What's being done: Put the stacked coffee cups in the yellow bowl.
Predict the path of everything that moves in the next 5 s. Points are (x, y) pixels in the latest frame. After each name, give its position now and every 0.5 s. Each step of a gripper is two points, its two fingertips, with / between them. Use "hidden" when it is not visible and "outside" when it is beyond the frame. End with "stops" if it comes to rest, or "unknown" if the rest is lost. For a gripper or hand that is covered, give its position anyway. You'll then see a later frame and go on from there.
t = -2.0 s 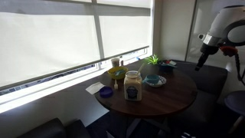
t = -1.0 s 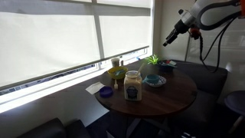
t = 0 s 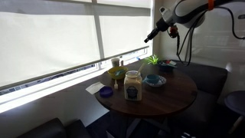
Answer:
gripper: (148, 37)/(145, 42) (140, 39)/(136, 43) (136, 45)/(132, 48) (136, 46)/(131, 48) (136, 47)/(130, 50) (131, 54)/(125, 55) (127, 58)/(121, 58) (126, 61)/(120, 61) (124, 62)/(121, 62) (125, 58)/(121, 58) (125, 56)/(119, 56)

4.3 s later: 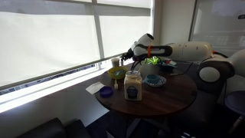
stacked paper coffee cups: (116, 64) (116, 64) (116, 64) (117, 63) (118, 63) (120, 56) (127, 49) (136, 42) (140, 42) (142, 43) (142, 49)
gripper: (124, 60)/(121, 60) (125, 56)/(119, 55) (125, 60)/(119, 60) (125, 61)/(120, 61) (122, 61)/(122, 61) (123, 53)/(122, 53) (129, 44)/(129, 44) (139, 36)/(139, 36) (144, 37)/(143, 37) (147, 39)/(147, 39) (147, 42)/(146, 42)

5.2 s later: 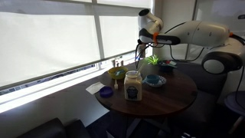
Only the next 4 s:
stacked paper coffee cups: (141, 51) (136, 53) (126, 55) (123, 59) (122, 62) (124, 63) (129, 63) (132, 62) (135, 61)
yellow bowl: (118, 73) (118, 73) (118, 73) (118, 73) (118, 73) (120, 72) (127, 70) (130, 70) (132, 69)
light blue scoop: (119, 72) (119, 72) (119, 72) (119, 72) (120, 71) (121, 68) (128, 67) (131, 68) (132, 69)
gripper: (145, 45)/(145, 45) (141, 49)/(140, 49) (130, 50)/(129, 50) (123, 55)/(123, 55) (125, 58)/(124, 58) (127, 58)/(126, 58) (132, 56)/(132, 57) (137, 55)/(136, 56) (139, 48)/(133, 52)

